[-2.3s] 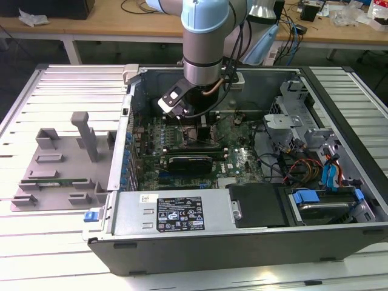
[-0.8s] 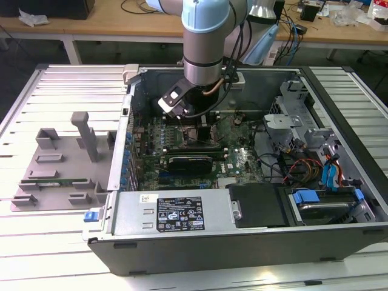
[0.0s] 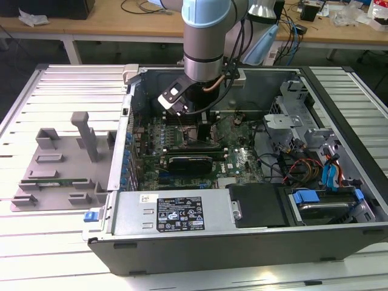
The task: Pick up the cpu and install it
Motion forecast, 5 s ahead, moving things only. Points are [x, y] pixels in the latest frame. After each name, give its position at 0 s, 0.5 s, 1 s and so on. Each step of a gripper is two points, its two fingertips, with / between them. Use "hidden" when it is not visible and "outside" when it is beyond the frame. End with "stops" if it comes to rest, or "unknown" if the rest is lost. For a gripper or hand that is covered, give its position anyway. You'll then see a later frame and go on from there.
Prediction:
gripper: [202, 142]/[200, 127] [202, 140]/[200, 129] [201, 135]/[201, 134] [201, 135]/[201, 135] [200, 136]/[200, 135] [200, 136]/[200, 136] [200, 136]/[200, 136] [200, 132]/[200, 132] [201, 127]/[201, 127] stops

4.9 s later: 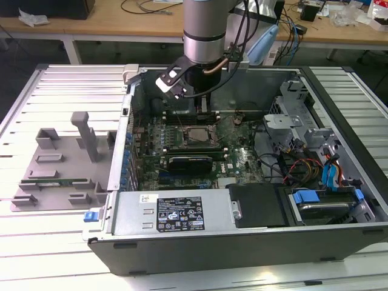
gripper: [201, 124]/[201, 124] [201, 124]/[201, 124] [201, 122]/[201, 122] [205, 118]/[205, 118] [217, 118]/[217, 118] [228, 118]/[228, 117] [236, 117]/[236, 117] [241, 120]/[241, 120] [241, 124]/[241, 124] stops

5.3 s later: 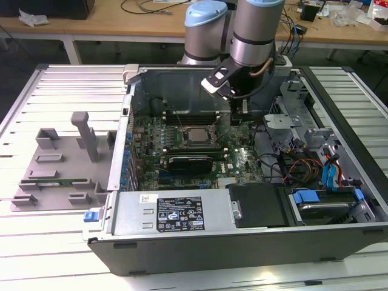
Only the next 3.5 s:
metal CPU retention plate: [221, 128] [213, 130] [206, 132] [199, 134] stops
gripper: [235, 125]/[235, 125] [228, 125]/[228, 125] [222, 125]/[222, 125] [215, 125]/[215, 125] [210, 126]/[210, 125] [208, 127]/[208, 126] stops

